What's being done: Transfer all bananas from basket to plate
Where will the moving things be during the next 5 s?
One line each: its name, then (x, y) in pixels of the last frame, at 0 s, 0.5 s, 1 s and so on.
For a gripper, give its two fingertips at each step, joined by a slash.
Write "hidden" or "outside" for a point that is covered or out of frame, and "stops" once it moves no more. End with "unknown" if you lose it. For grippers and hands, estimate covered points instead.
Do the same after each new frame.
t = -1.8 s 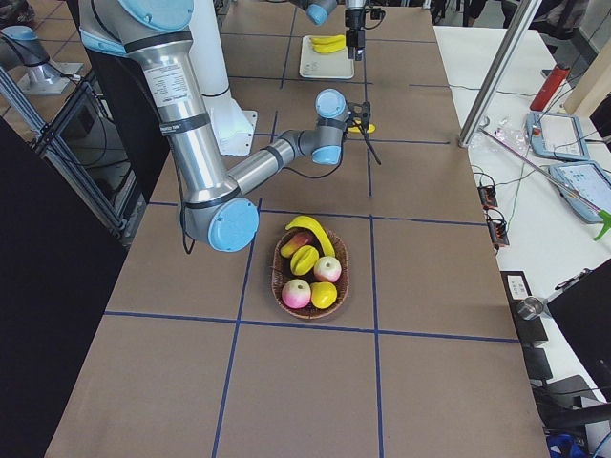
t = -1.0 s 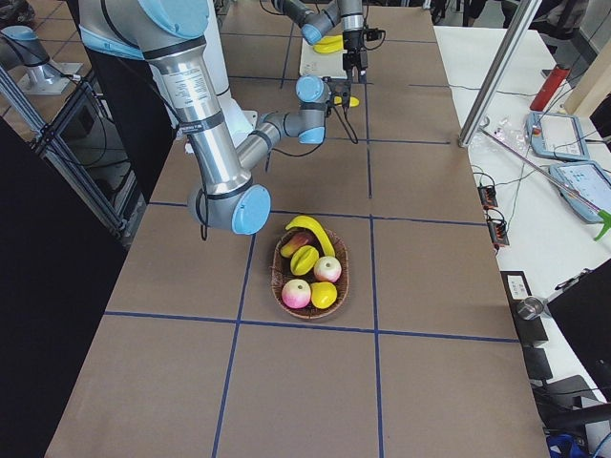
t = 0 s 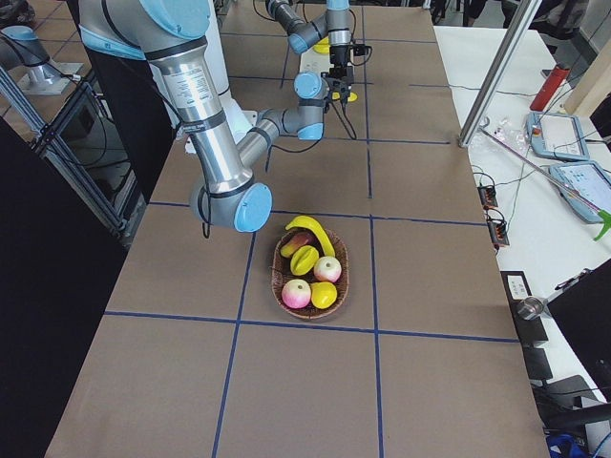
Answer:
yellow banana: (338, 96) (336, 96) (335, 95) (337, 93) (340, 90) (343, 84) (337, 70) (332, 56) stops
robot's left gripper: (336, 97)/(346, 98) (336, 100)/(344, 100) (337, 99)/(344, 100) (338, 101)/(343, 101) (341, 97)/(345, 98) (349, 91)/(353, 92) (362, 71)/(367, 71) (347, 56)/(352, 58) (340, 50)/(344, 52) (341, 47)/(345, 50) (345, 30)/(353, 38)
robot's right gripper: (329, 90)/(329, 100) (328, 89)/(327, 100) (326, 89)/(326, 99) (326, 85)/(326, 96) (332, 77)/(331, 101) (339, 80)/(337, 104) (356, 101)/(351, 124) (371, 134)/(369, 157) (369, 153)/(370, 175) (369, 154)/(370, 176) (366, 162)/(367, 184)

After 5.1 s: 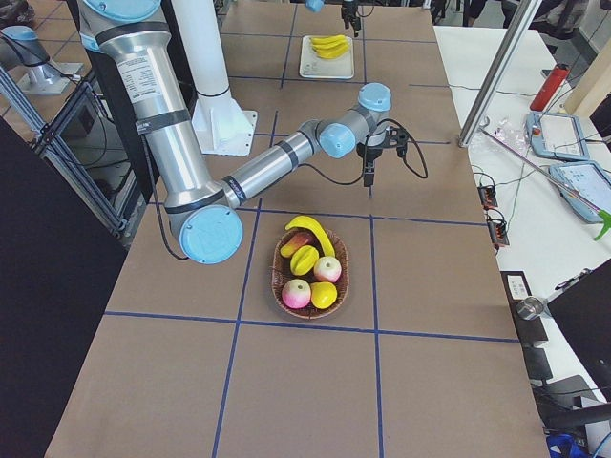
yellow banana: (315, 231) (315, 231) (315, 231) (315, 231) (315, 231) (316, 232) (317, 233) (318, 232) (318, 232) (322, 226) (332, 206)
robot's right gripper: (365, 164)/(366, 187) (342, 198)/(342, 220) (319, 205)/(317, 223) (309, 206)/(308, 219) (301, 214)/(301, 225) (299, 222)/(301, 228) (301, 220)/(303, 225) (301, 221)/(304, 226) (302, 223)/(304, 227) (304, 218)/(306, 221) (315, 193)/(316, 196)

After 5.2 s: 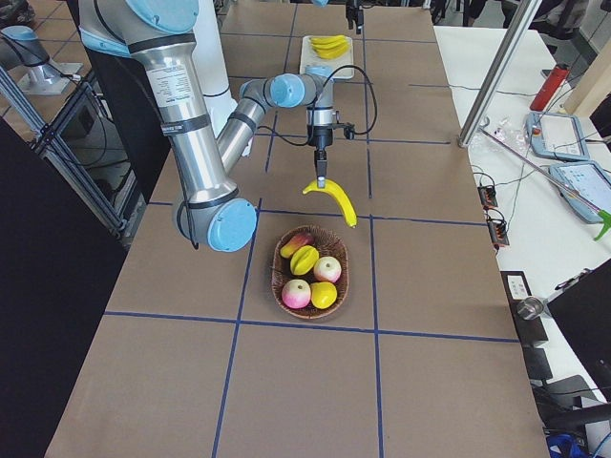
yellow banana: (336, 198) (348, 170) (355, 146) (353, 129) (351, 112) (347, 99) (343, 94) stops
robot's left gripper: (349, 31)/(356, 35) (350, 31)/(356, 36) (351, 37)/(358, 42) (354, 48)/(362, 51) (355, 58)/(367, 60) (345, 72)/(361, 73) (346, 84)/(365, 82) (344, 92)/(364, 89) (337, 99)/(356, 97) (334, 102)/(354, 99) (339, 103)/(351, 101)
robot's right gripper: (321, 184)/(322, 187) (338, 154)/(338, 161) (343, 129)/(342, 138) (346, 105)/(345, 116) (339, 94)/(338, 105) (331, 87)/(330, 97) (327, 80)/(326, 91) stops

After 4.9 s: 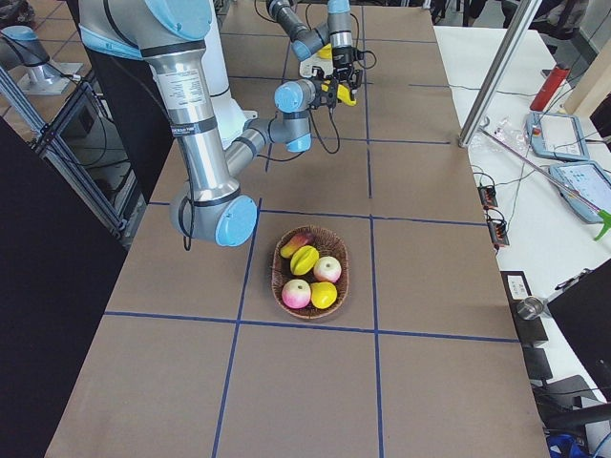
yellow banana: (341, 92) (342, 90) (345, 84) (350, 72) (355, 58) (348, 51) (342, 47) (338, 46) (337, 51) (336, 55) (335, 59)
robot's left gripper: (338, 103)/(352, 101) (342, 102)/(349, 101) (347, 98)/(354, 97) (356, 81)/(362, 80) (361, 67)/(367, 67) (353, 58)/(358, 59) (349, 49)/(353, 51) (344, 50)/(349, 53) (342, 53)/(346, 56) (339, 49)/(349, 56) (341, 41)/(351, 50)
robot's right gripper: (324, 79)/(323, 90) (325, 75)/(323, 92) (329, 75)/(326, 100) (345, 99)/(340, 123) (355, 134)/(352, 156) (363, 162)/(366, 182) (364, 166)/(368, 187) (364, 166)/(368, 188) (365, 167)/(368, 188) (366, 167)/(369, 189) (369, 175)/(373, 197)

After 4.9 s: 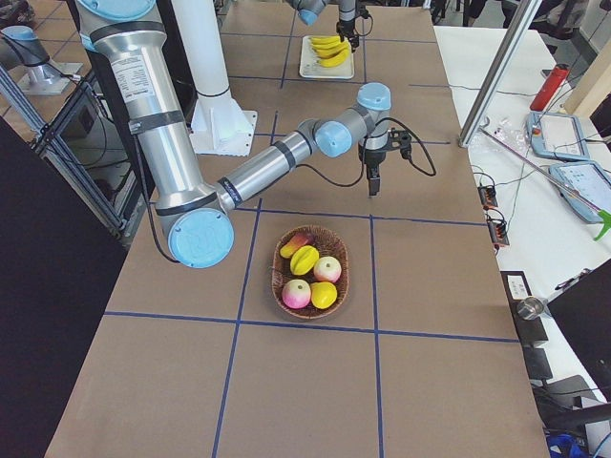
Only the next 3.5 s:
robot's left gripper: (340, 43)/(351, 52) (344, 22)/(349, 33) outside/(343, 8) outside outside stops
robot's right gripper: (369, 172)/(372, 194) (369, 201)/(376, 226) (357, 244)/(369, 272) (333, 295)/(344, 329) (314, 318)/(319, 353) (321, 317)/(324, 352) (329, 305)/(334, 340) (329, 304)/(334, 339)

